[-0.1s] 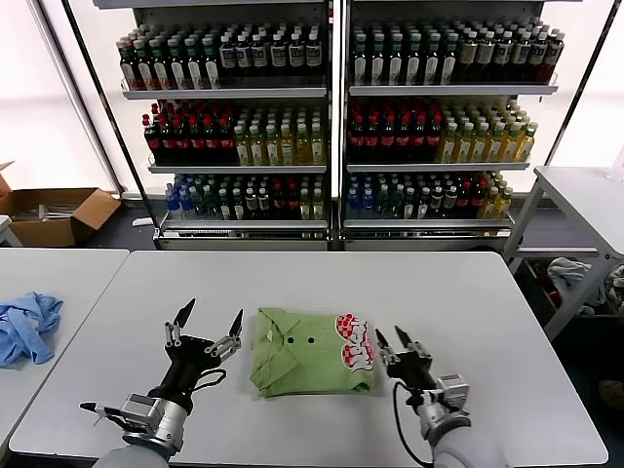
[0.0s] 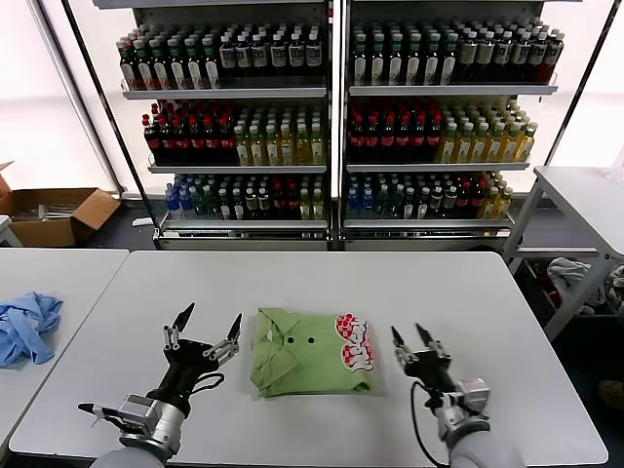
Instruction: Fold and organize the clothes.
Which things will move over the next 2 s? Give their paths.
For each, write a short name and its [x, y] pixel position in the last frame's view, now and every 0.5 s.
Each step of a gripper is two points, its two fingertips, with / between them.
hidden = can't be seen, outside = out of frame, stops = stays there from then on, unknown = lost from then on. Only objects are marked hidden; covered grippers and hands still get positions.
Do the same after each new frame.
robot's left gripper: [196, 302]/[241, 311] [186, 328]/[230, 335] [152, 357]/[199, 357] [143, 372]/[191, 371] [141, 377]/[189, 375]
robot's right gripper: [406, 330]/[386, 332] [508, 342]/[462, 342] [530, 374]/[479, 375] [531, 390]/[479, 391] [529, 396]/[477, 398]

